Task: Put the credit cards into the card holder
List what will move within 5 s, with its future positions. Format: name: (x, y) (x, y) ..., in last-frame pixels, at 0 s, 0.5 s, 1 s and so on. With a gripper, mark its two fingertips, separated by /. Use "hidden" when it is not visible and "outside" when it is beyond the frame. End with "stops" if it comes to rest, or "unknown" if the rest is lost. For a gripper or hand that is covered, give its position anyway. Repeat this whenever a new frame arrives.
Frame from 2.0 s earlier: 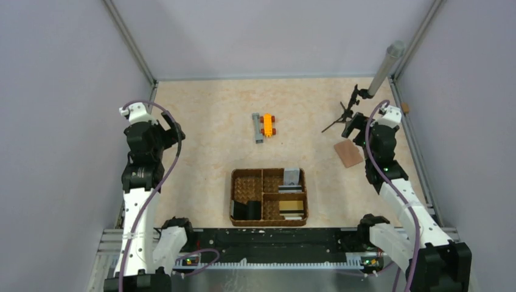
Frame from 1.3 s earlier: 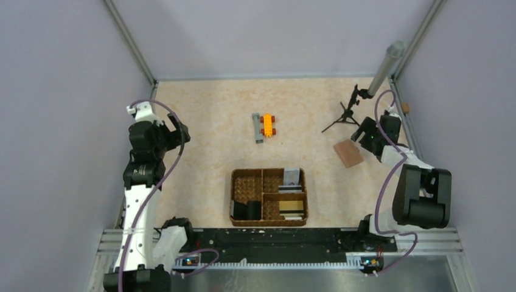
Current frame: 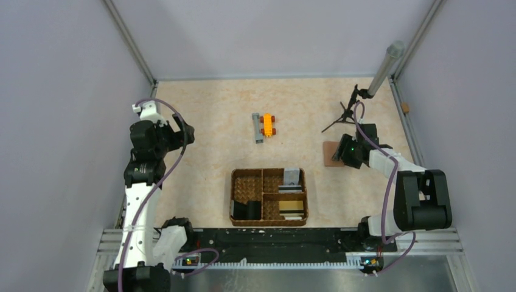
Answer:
tan leather card holder: (334, 154) (327, 151) (319, 125) (293, 114) (281, 122) (277, 142) (278, 141) (278, 124) (267, 125) (259, 123) (251, 121)
robot's left gripper: (169, 135)/(192, 128) (184, 134)/(205, 129) (243, 128)/(258, 127) (275, 117)/(283, 117) (281, 123)/(281, 123) (272, 147)/(273, 147) (268, 146)/(274, 158) (238, 121)/(247, 112) (248, 134)/(248, 113) (249, 133)/(250, 125) (244, 119)/(244, 119)
robot's right gripper: (334, 158)/(344, 163) (334, 159)/(334, 159) (328, 132)/(328, 132) (307, 117)/(307, 117) (298, 120)/(301, 117) (287, 137)/(292, 122) (275, 136)/(275, 136) (281, 116)/(282, 115) (260, 129)/(260, 129) (251, 135)/(251, 135) (256, 143)/(267, 126)

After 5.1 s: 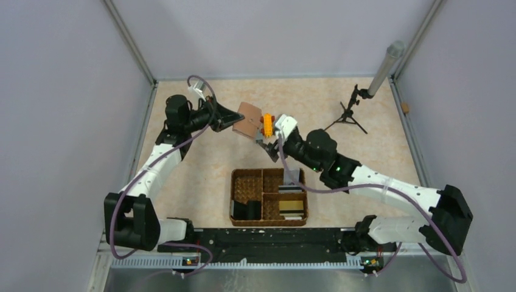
tan leather card holder: (248, 120) (256, 134) (260, 144) (260, 148) (259, 150) (259, 148) (257, 145) (260, 133) (269, 128) (276, 126) (287, 129)
robot's left gripper: (244, 116)/(244, 116) (252, 130)/(252, 130) (259, 140)/(259, 140) (261, 143)/(261, 143) (260, 145)/(260, 145) (257, 142)/(257, 142) (253, 138)/(253, 138) (258, 128)/(258, 128) (264, 124)/(264, 124) (273, 122)/(273, 122) (279, 121)/(281, 121)
robot's right gripper: (260, 141)/(272, 126) (269, 148)/(270, 141) (270, 149)/(271, 142) (268, 153)/(268, 147) (265, 157)/(265, 153) (262, 152)/(262, 152) (266, 162)/(268, 156) (296, 130)/(311, 128) (284, 134)/(294, 135) (287, 137)/(287, 137) (299, 135)/(299, 135)

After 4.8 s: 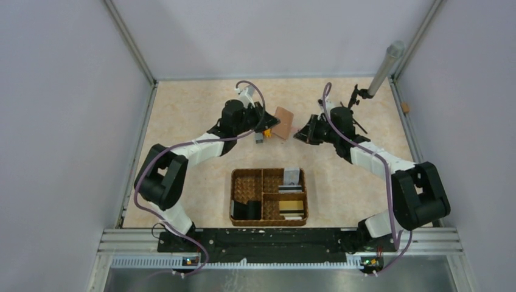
tan leather card holder: (281, 123) (296, 137) (297, 137) (297, 138) (297, 138) (299, 137) (300, 137) (302, 138) (307, 142) (308, 150) (308, 151)
robot's left gripper: (278, 120)/(279, 120) (273, 129)/(285, 126) (280, 126)/(293, 129) (285, 138)/(297, 142) (286, 137)/(298, 142) (284, 136)/(294, 140) (286, 130)/(297, 135) (293, 127)/(301, 133) (302, 129)/(304, 130) (306, 129)/(306, 129) (298, 134)/(306, 138)
robot's right gripper: (295, 135)/(295, 135) (301, 142)/(301, 142) (302, 141)/(302, 141) (303, 142)/(303, 142) (303, 143)/(303, 143) (304, 143)/(304, 143) (304, 144)/(304, 144) (305, 147)/(305, 147) (305, 149)/(305, 149) (308, 147)/(319, 149) (314, 149)/(323, 153)

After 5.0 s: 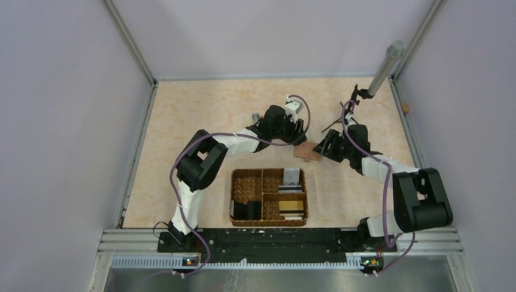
tan leather card holder: (308, 151) (306, 150) (302, 147) (299, 146) (298, 144) (300, 139) (302, 138) (302, 135) (298, 134) (294, 136) (293, 139)
robot's left gripper: (298, 134)/(306, 138) (292, 142)/(302, 145) (290, 149)/(296, 150) (287, 149)/(293, 150) (281, 142)/(296, 146) (286, 130)/(300, 142) (292, 130)/(305, 144) (296, 132)/(296, 132) (287, 115)/(287, 115) (282, 129)/(282, 129) (282, 139)/(282, 139)
robot's right gripper: (314, 149)/(323, 153) (314, 150)/(320, 153) (310, 144)/(312, 145) (307, 140)/(307, 141) (306, 138)/(306, 138) (307, 132)/(307, 132) (307, 131)/(307, 131) (309, 128)/(310, 129) (314, 122)/(320, 125) (305, 130)/(311, 131) (302, 137)/(309, 139)

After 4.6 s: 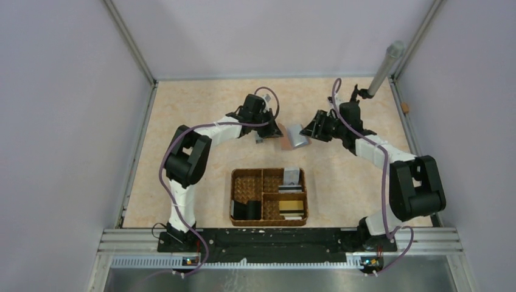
robot's right gripper: (301, 133)/(306, 134) (303, 137)/(310, 139) (302, 142)/(309, 144) (302, 141)/(308, 143) (298, 141)/(305, 143) (288, 143)/(294, 144) (286, 134)/(294, 134) (290, 133)/(299, 134) (298, 131)/(306, 132) (298, 135)/(304, 136) (292, 136)/(298, 137)

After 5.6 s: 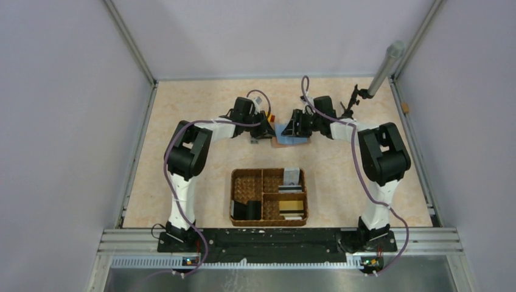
robot's left gripper: (273, 136)/(276, 134) (265, 128)/(272, 125) (268, 129)/(276, 126) (257, 128)/(271, 125) (231, 135)/(250, 131) (206, 135)/(226, 130) stops
robot's right gripper: (282, 134)/(288, 135) (281, 133)/(288, 134) (283, 121)/(291, 121) (290, 138)/(301, 133) (284, 163)/(297, 151) (285, 173)/(297, 160) (289, 175)/(302, 162) (292, 173)/(303, 162) (291, 170)/(299, 162) (292, 170)/(297, 165) (291, 167)/(294, 164)

